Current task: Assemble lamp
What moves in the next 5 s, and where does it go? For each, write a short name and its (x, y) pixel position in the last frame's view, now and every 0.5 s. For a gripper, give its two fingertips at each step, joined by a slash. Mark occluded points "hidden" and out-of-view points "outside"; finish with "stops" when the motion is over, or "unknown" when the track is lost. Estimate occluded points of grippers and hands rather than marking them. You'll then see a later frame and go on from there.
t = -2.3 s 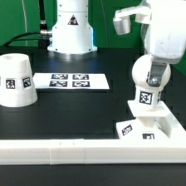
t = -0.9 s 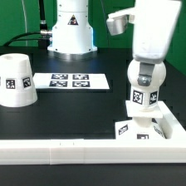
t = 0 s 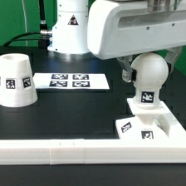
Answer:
gripper: (133, 79)/(162, 73) (131, 77)/(165, 75) (132, 74)/(167, 78) (137, 73)/(167, 81) (134, 74)/(176, 80) (132, 77)/(176, 76) (133, 79)/(170, 73) (136, 81)/(163, 71) (145, 83)/(155, 71) (154, 87)/(149, 74) (159, 87)/(143, 74)

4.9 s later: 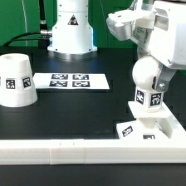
white lamp bulb: (151, 82) (151, 82) (147, 82) (148, 80) (144, 78) (130, 75) (127, 75) stops
white square lamp base: (146, 127) (146, 127) (143, 126) (140, 125) (132, 123) (124, 121) (122, 121) stops
gripper: (158, 87)/(144, 74) (156, 86)/(142, 75) (146, 85)/(144, 74) (138, 83)/(154, 74) (131, 78)/(159, 74) (126, 78)/(161, 74) (107, 51)/(143, 48) (79, 42)/(114, 39) (71, 43)/(105, 39) (40, 39)/(74, 36) (30, 39)/(63, 35)

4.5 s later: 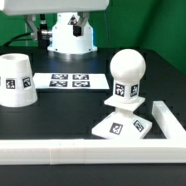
white conical lampshade: (16, 81) (16, 81) (16, 81) (16, 81) (16, 81) (17, 81) (20, 81) (20, 81) (51, 69) (62, 54) (73, 40)
gripper: (40, 39)/(74, 36) (30, 39)/(63, 35) (24, 44)/(55, 39) (17, 50)/(47, 43) (15, 59)/(44, 51) (18, 62)/(42, 56) (28, 59)/(32, 59) (29, 59)/(31, 59) (61, 46)/(63, 46) (79, 19)/(82, 18) (84, 15)/(86, 15)

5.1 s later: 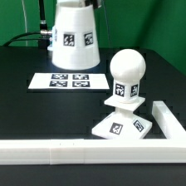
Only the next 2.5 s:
white conical lampshade: (76, 37) (121, 14) (125, 30) (131, 57) (128, 68) (127, 77)
gripper: (91, 9)/(93, 8) outside outside (150, 28)/(152, 28) (146, 34)/(149, 34) (131, 36)/(162, 29)

